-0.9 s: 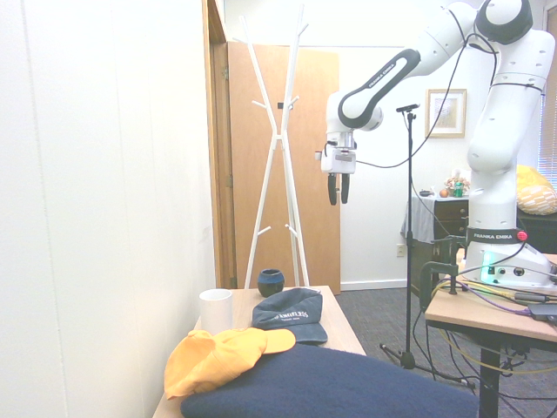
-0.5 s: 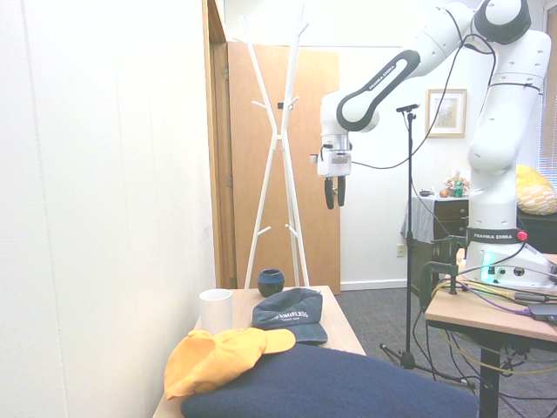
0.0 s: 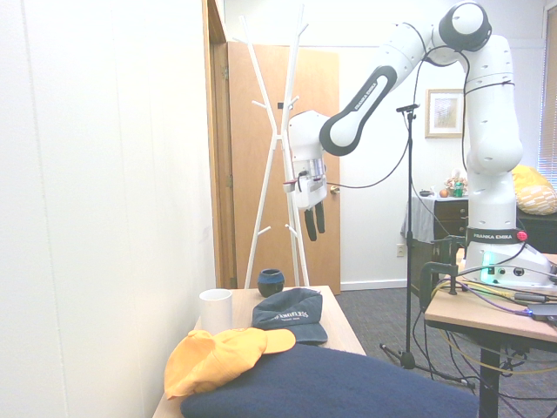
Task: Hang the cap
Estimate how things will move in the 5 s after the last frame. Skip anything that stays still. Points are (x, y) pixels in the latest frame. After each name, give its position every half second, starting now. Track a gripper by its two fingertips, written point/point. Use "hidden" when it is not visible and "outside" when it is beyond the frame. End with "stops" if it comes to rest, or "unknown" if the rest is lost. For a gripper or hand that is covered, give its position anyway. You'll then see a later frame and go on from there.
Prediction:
dark blue baseball cap: (290, 316) (290, 316) (290, 316) (290, 316) (289, 316) (288, 315) (281, 302) (272, 269) (261, 160) (289, 100) (287, 111)
robot gripper with black fingers: (313, 240)/(322, 233) (292, 280)/(301, 268) (286, 295)/(297, 283) (287, 298)/(297, 287) (287, 298)/(296, 289) (286, 294)/(290, 290) (278, 269)/(281, 265) (269, 225)/(271, 221) (267, 115)/(269, 114) (292, 57)/(295, 57) (291, 73)/(294, 73)

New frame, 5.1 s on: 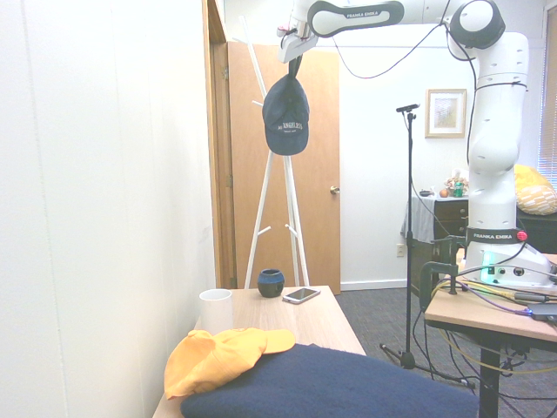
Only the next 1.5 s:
dark blue baseball cap: (286, 115) (292, 127) (294, 136) (293, 136)
robot gripper with black fingers: (291, 77)/(293, 77) (291, 85)/(295, 84) (292, 86)/(300, 84) (295, 85)/(304, 85)

